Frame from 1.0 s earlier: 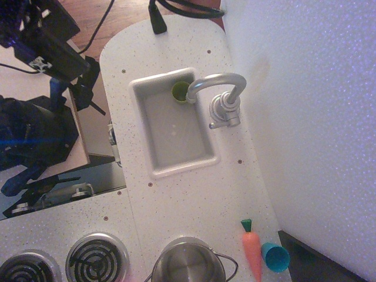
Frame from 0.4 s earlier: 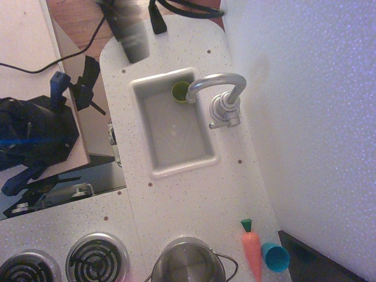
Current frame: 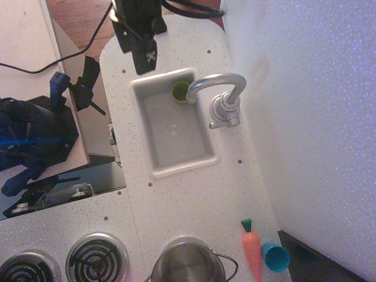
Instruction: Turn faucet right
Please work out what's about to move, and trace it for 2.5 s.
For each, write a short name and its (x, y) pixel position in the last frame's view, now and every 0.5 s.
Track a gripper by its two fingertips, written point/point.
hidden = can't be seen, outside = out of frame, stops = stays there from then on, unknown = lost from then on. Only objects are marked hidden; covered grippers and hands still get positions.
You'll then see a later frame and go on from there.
silver toy faucet: (220, 99) (220, 99) (220, 99) (220, 99) (221, 99) (226, 107)
black robot gripper: (143, 73)/(147, 72) (138, 86)/(142, 85) (139, 96)/(142, 98) (146, 97)/(150, 98) (183, 102)/(186, 102) (204, 112)/(207, 113)

